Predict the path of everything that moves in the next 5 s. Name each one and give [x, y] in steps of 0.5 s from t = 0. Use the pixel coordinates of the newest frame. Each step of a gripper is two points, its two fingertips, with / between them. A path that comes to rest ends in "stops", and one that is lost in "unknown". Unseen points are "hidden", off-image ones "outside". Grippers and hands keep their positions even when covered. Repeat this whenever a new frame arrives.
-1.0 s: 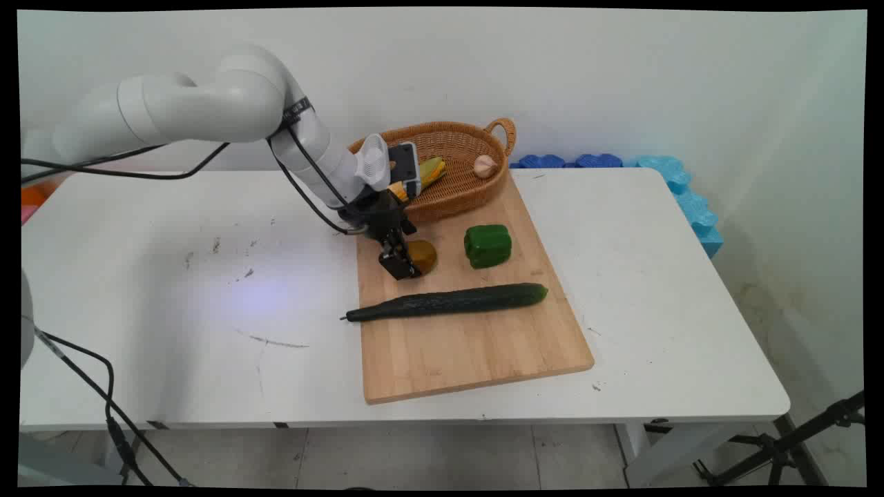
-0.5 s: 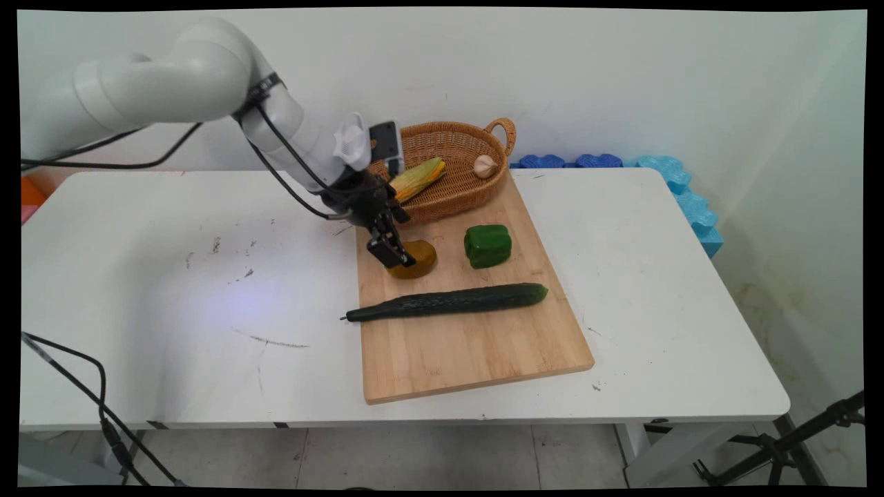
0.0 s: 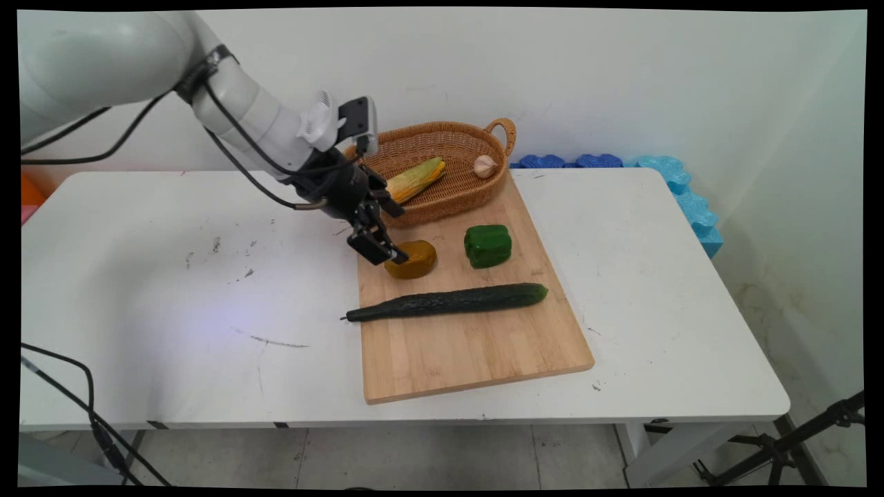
long dark green cucumber: [447, 301] [447, 301] [447, 301] [448, 299] [449, 297] [450, 296] [450, 257] [449, 217] [439, 187] [428, 159] [418, 134]
black two-finger gripper: [403, 260]/[401, 213] [406, 278]/[407, 228] [419, 303]/[427, 255] [429, 306]/[435, 267] [439, 306]/[442, 277] [448, 306]/[448, 287] [448, 268]/[448, 249] [448, 228]/[446, 208] [436, 198]/[437, 180] [425, 169]/[428, 152] [414, 144]/[419, 129]

